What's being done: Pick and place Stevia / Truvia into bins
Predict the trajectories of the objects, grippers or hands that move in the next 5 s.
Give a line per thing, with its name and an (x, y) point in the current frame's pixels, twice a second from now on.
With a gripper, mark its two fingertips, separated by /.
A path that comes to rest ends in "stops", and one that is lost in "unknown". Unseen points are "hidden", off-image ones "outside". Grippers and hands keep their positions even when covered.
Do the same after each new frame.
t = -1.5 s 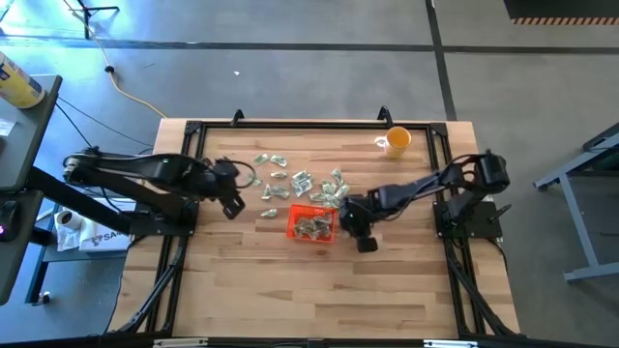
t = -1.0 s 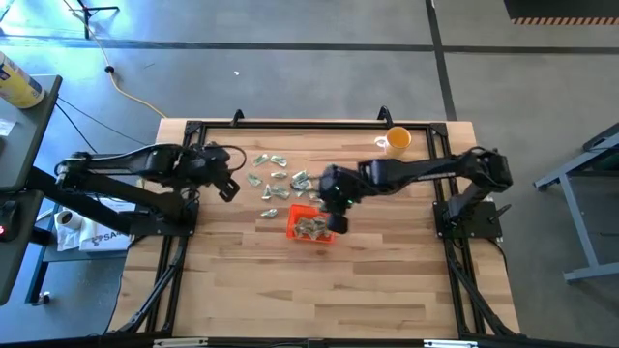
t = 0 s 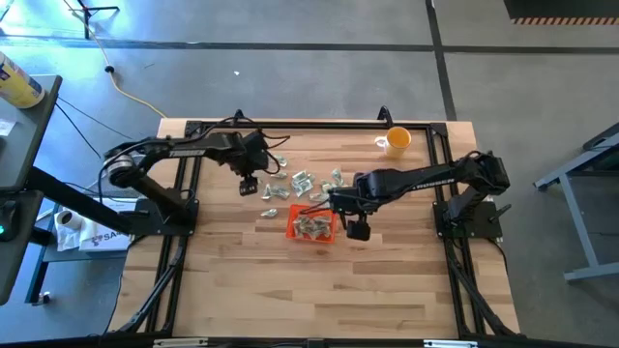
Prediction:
green and white sweetener packet: hidden hidden hidden hidden (261, 159) hidden hidden hidden hidden (309, 220) (309, 220)
robot's left gripper: (253, 169)/(255, 184) (253, 179)/(253, 184) (288, 192)/(288, 192) (300, 208)/(303, 214) (254, 141)/(263, 148) (249, 156)/(257, 163) (258, 161)/(258, 161) (296, 204)/(296, 204) (286, 205)/(291, 218) (260, 190)/(264, 197) (248, 181)/(251, 186)
robot's right gripper: (353, 223)/(356, 202) (354, 228)/(357, 205) (377, 227)/(383, 208) (372, 222)/(377, 202) (369, 201)/(374, 183) (362, 189)/(371, 173) (361, 195)/(370, 178) (366, 211)/(372, 194) (353, 209)/(350, 191) (346, 200)/(342, 188) (353, 198)/(353, 197)

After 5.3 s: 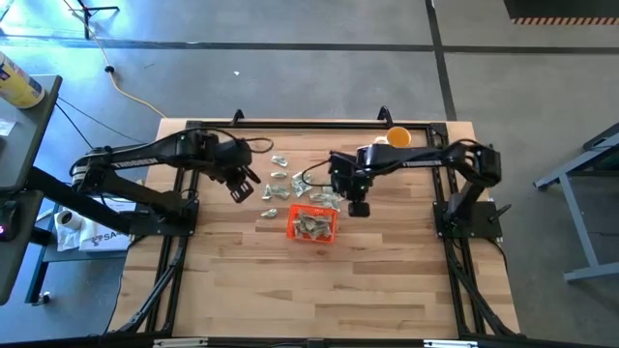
robot's left gripper: (240, 175)/(244, 180) (236, 186)/(239, 190) (238, 188)/(242, 192) (241, 187)/(244, 191) (240, 187)/(243, 192) (240, 183)/(243, 187) (239, 183)/(242, 187) (250, 184)/(253, 188) (247, 190)/(251, 194) (242, 187)/(245, 191) (243, 184)/(246, 189)
robot's right gripper: (348, 201)/(348, 201) (323, 220)/(322, 213) (328, 196)/(330, 185) (323, 220)/(322, 214) (338, 178)/(340, 169) (331, 177)/(338, 166) (340, 177)/(340, 176) (315, 219)/(315, 219) (333, 186)/(335, 181) (338, 183)/(343, 168) (344, 182)/(349, 171)

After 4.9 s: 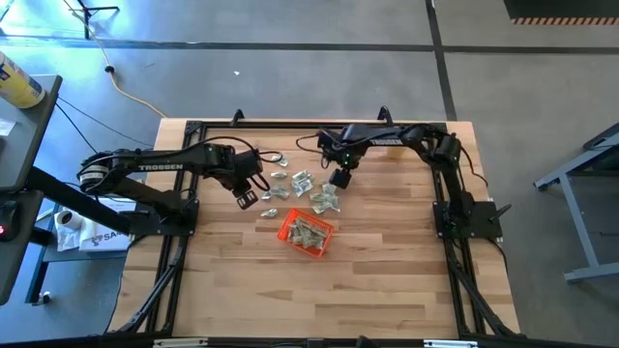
robot's left gripper: (243, 184)/(246, 189) (243, 183)/(246, 187) (242, 181)/(246, 185) (243, 185)/(247, 188) (243, 184)/(247, 188) (243, 185)/(247, 189) (252, 194)/(255, 198) (262, 185)/(269, 193) (262, 192)/(269, 201) (259, 193)/(260, 193) (292, 232)/(293, 234)
robot's right gripper: (344, 181)/(350, 169) (342, 191)/(343, 190) (337, 192)/(337, 191) (347, 204)/(347, 190) (346, 201)/(347, 192) (335, 201)/(335, 201) (315, 231)/(315, 224) (325, 228)/(329, 210) (326, 227)/(331, 209) (325, 210)/(334, 192) (335, 220)/(342, 200)

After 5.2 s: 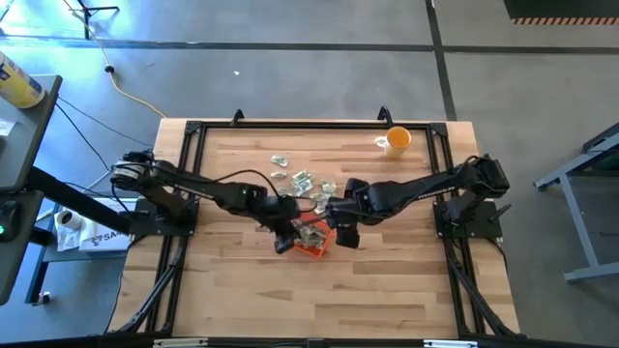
robot's left gripper: (294, 227)/(296, 236) (258, 210)/(265, 225) (263, 203)/(268, 217) (266, 207)/(269, 219) (272, 204)/(272, 206) (293, 222)/(294, 229) (259, 233)/(265, 252) (232, 284)/(232, 301) (226, 295)/(226, 311) (227, 285)/(228, 302) (232, 275)/(233, 292)
robot's right gripper: (339, 226)/(344, 205) (338, 235)/(341, 214) (337, 233)/(341, 211) (340, 237)/(344, 216) (343, 234)/(347, 213) (343, 233)/(349, 212) (339, 254)/(349, 234) (334, 275)/(347, 259) (335, 276)/(348, 262) (332, 268)/(345, 252) (334, 263)/(347, 248)

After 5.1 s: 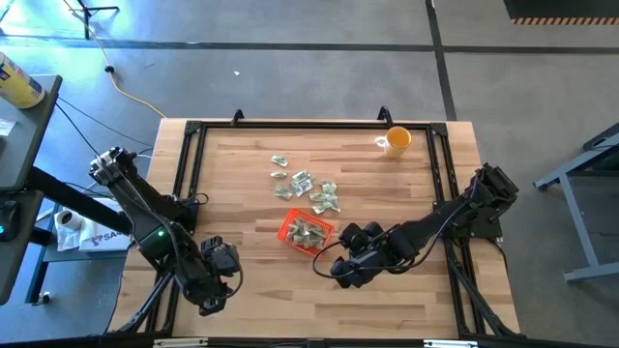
green and white sweetener packet: (279, 160) (279, 160) (279, 160) hidden hidden hidden hidden hidden hidden (305, 227) (305, 227)
robot's left gripper: (232, 275)/(233, 292) (238, 278)/(238, 294) (245, 269)/(246, 285) (283, 171)/(289, 181) (282, 150)/(286, 160) (279, 154)/(281, 164) (277, 162)/(277, 162) (295, 194)/(295, 194) (290, 226)/(290, 232) (261, 183)/(265, 192) (250, 186)/(255, 193)
robot's right gripper: (335, 262)/(348, 246) (337, 265)/(351, 250) (324, 266)/(338, 252) (328, 218)/(339, 202) (339, 198)/(346, 179) (341, 188)/(346, 170) (342, 183)/(348, 165) (349, 185)/(354, 166) (351, 185)/(353, 167) (318, 187)/(320, 169) (320, 184)/(326, 170)

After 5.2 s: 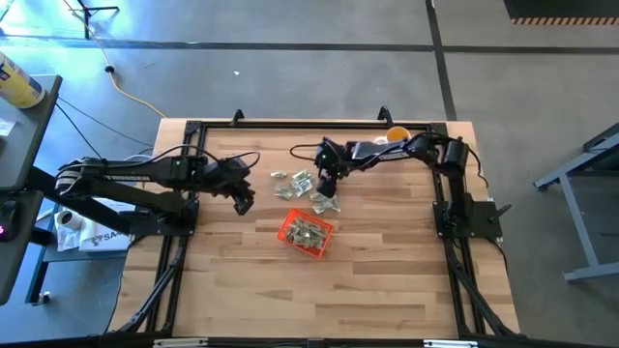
green and white sweetener packet: (279, 175) (279, 175) (279, 175) (279, 175) (279, 175) (279, 175) hidden hidden hidden (301, 229) (301, 229)
robot's left gripper: (250, 184)/(255, 192) (247, 173)/(253, 180) (258, 164)/(263, 171) (267, 173)/(271, 178) (273, 172)/(274, 180) (278, 176)/(278, 178) (286, 199)/(286, 199) (293, 222)/(293, 229) (271, 191)/(273, 205) (284, 185)/(282, 196) (274, 196)/(274, 196)
robot's right gripper: (321, 183)/(326, 173) (330, 178)/(331, 178) (315, 205)/(315, 205) (303, 229)/(303, 222) (313, 208)/(315, 185) (321, 202)/(324, 182) (340, 193)/(346, 175) (346, 213)/(349, 194) (330, 201)/(333, 182) (330, 200)/(335, 183) (331, 203)/(337, 186)

